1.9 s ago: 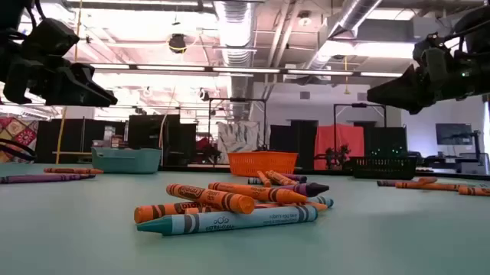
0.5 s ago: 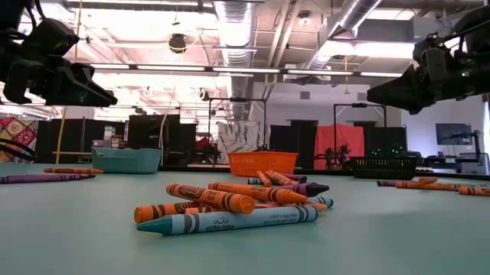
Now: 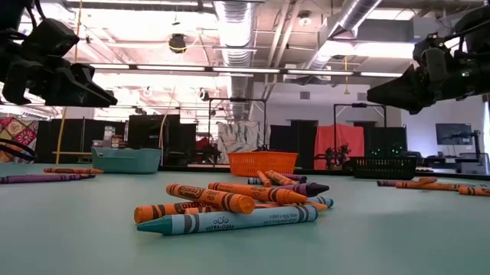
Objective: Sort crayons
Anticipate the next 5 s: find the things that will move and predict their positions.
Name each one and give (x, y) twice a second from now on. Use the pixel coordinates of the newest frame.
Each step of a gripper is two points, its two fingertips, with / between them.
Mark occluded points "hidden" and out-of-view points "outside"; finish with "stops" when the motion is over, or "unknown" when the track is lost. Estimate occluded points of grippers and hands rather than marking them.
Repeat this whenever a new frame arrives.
robot's right gripper: (368, 95)/(368, 99) (368, 95)/(368, 99) (368, 95)/(368, 99) (368, 95)/(368, 99) (368, 95)/(368, 99) (368, 95)/(368, 99) (368, 95)/(368, 99) (368, 95)/(368, 99) (367, 93)/(368, 99) (368, 61)/(367, 69) (378, 10)/(373, 21)

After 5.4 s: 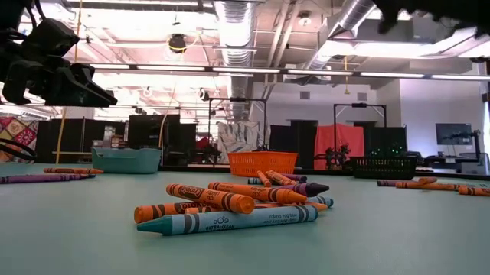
robot's right gripper: outside outside outside outside outside/(298, 0) (332, 72)/(328, 78) (326, 133)/(324, 136) (370, 155)/(365, 155) outside outside outside

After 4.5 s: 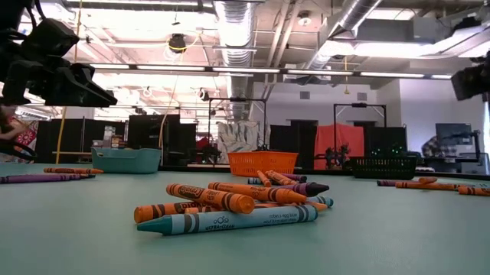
orange crayon: (482, 192) (482, 192) (485, 187) (459, 152) (367, 89) (286, 64) (260, 79) (250, 119) (254, 144) (263, 149) hidden
robot's right gripper: outside outside outside outside (350, 82)/(350, 82) (285, 63)/(285, 63) (258, 88)/(258, 88) (246, 125)/(246, 125) (257, 145)/(258, 145) (266, 152)/(272, 152) (261, 122)/(271, 123)

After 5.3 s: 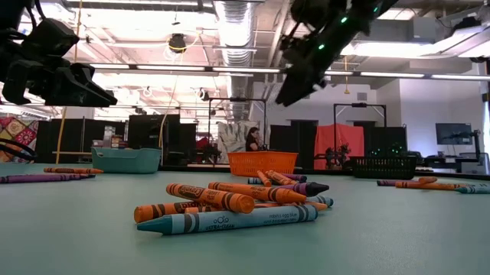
orange crayon: (427, 180) (427, 180) (427, 180) (427, 180) (427, 180) (427, 180) (442, 178) (390, 147) (302, 116) (257, 125) (251, 143)
robot's right gripper: (279, 102)/(286, 104) (347, 112)/(348, 113) (386, 143)/(381, 139) (432, 146)/(411, 139) (454, 176)/(427, 164) (435, 186)/(419, 180) (431, 185)/(430, 185) (389, 150)/(389, 149) (258, 91)/(258, 91) (245, 110)/(245, 110) (241, 135)/(242, 135)

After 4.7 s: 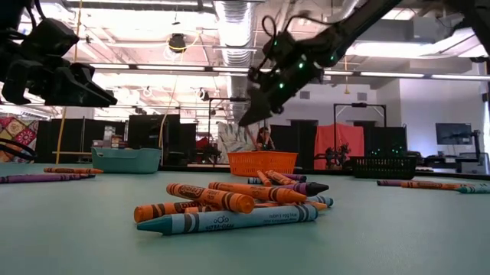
orange crayon: (250, 137) (251, 147) (255, 152) hidden hidden hidden hidden hidden hidden hidden hidden
robot's left gripper: (115, 101)/(109, 104) (115, 101)/(109, 104) (116, 100)/(109, 105) (114, 99)/(107, 103) (116, 65)/(107, 60) (121, 45)/(112, 37) (132, 88)/(124, 83) (57, 127)/(38, 125) outside outside outside
robot's right gripper: (241, 125)/(241, 125) (240, 135)/(241, 135) (244, 139)/(245, 139) (245, 141)/(247, 142) (245, 140)/(250, 141) (246, 94)/(250, 97) (277, 55)/(276, 62) (328, 60)/(319, 67) (339, 53)/(327, 60) stops

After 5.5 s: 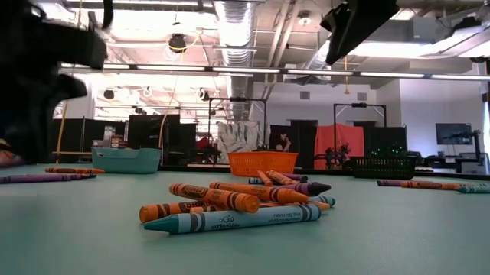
purple crayon: (11, 162) (122, 82) (188, 30) hidden hidden hidden hidden hidden (267, 56) hidden hidden
robot's left gripper: (37, 163)/(37, 163) (153, 66)/(153, 66) outside outside outside outside outside outside (209, 58)/(201, 56) (179, 96)/(167, 93) (179, 89)/(166, 85)
robot's right gripper: (342, 55)/(331, 62) (311, 36)/(302, 43) outside outside outside outside outside (233, 0)/(233, 0) (300, 102)/(300, 102) (355, 128)/(356, 128) (386, 155)/(387, 155)

